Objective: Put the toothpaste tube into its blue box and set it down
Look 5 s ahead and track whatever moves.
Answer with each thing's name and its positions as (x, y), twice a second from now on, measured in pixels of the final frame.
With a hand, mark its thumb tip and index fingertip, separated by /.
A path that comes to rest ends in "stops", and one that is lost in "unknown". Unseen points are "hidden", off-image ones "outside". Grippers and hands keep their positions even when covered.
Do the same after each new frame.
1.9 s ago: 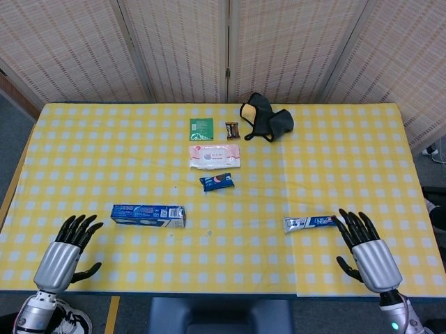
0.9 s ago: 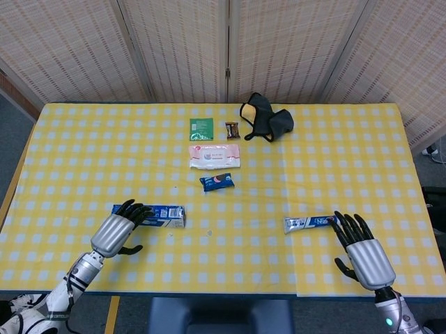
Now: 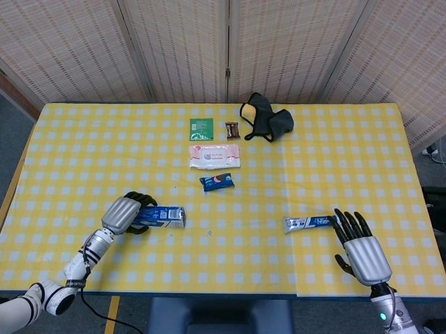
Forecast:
blue toothpaste box: (148, 216) (147, 218) (146, 222) (149, 227) (148, 225) (145, 224) (142, 223) (139, 223) (141, 221) (149, 218) (161, 218)
toothpaste tube: (314, 223) (314, 223) (314, 223) (314, 223) (314, 223) (314, 222) (308, 220) (293, 216) (264, 208) (237, 201) (216, 198)
left robot hand: (148, 227)/(157, 205) (145, 228)/(151, 208) (143, 230)/(150, 213) (145, 235)/(152, 218) (144, 234)/(151, 217) (142, 233)/(148, 216) (139, 232)/(145, 215) (136, 231)/(141, 214) (138, 231)/(141, 213) (146, 229)/(147, 209) (159, 229)/(160, 209)
right robot hand: (336, 255)/(328, 216) (336, 255)/(329, 216) (332, 252)/(322, 215) (317, 239)/(301, 210) (306, 233)/(293, 210) (297, 229)/(287, 210) (289, 227)/(280, 209) (280, 222)/(274, 204) (266, 216)/(266, 195) (247, 205)/(250, 183) (228, 199)/(233, 175)

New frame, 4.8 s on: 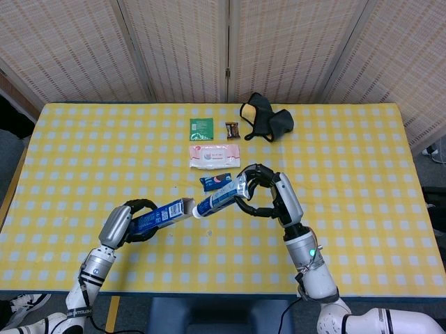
blue toothpaste box: (158, 217) (161, 217) (160, 214) (165, 217) (168, 209) (160, 200) (157, 198) (145, 189) (139, 190) (143, 201) (152, 218)
toothpaste tube: (222, 197) (214, 196) (217, 189) (213, 187) (210, 186) (206, 187) (211, 180) (190, 161) (166, 165) (148, 181) hidden
left robot hand: (156, 228)/(156, 208) (160, 228)/(161, 208) (156, 225)/(157, 205) (161, 227)/(163, 207) (166, 220)/(166, 199) (159, 212)/(157, 189) (154, 211)/(152, 187) (145, 202)/(137, 177) (141, 201)/(130, 177) (145, 212)/(135, 189) (149, 230)/(147, 209)
right robot hand: (236, 198)/(240, 176) (225, 196)/(230, 172) (227, 190)/(233, 166) (224, 187)/(230, 164) (220, 189)/(226, 166) (218, 193)/(215, 174) (226, 185)/(240, 166) (242, 183)/(240, 170) (267, 181)/(266, 167) (278, 182)/(278, 167) (282, 184)/(282, 169)

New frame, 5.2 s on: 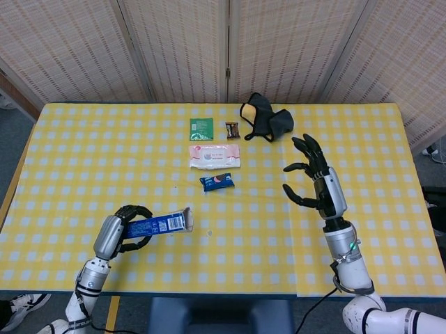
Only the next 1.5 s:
blue toothpaste box: (155, 225) (152, 242) stops
left robot hand: (150, 237)/(151, 216) (148, 250)/(151, 233) (147, 245)/(152, 212) (104, 232)/(105, 196)
right robot hand: (284, 184)/(284, 170) (277, 189)/(278, 174) (277, 190)/(280, 174) (288, 216)/(286, 177)

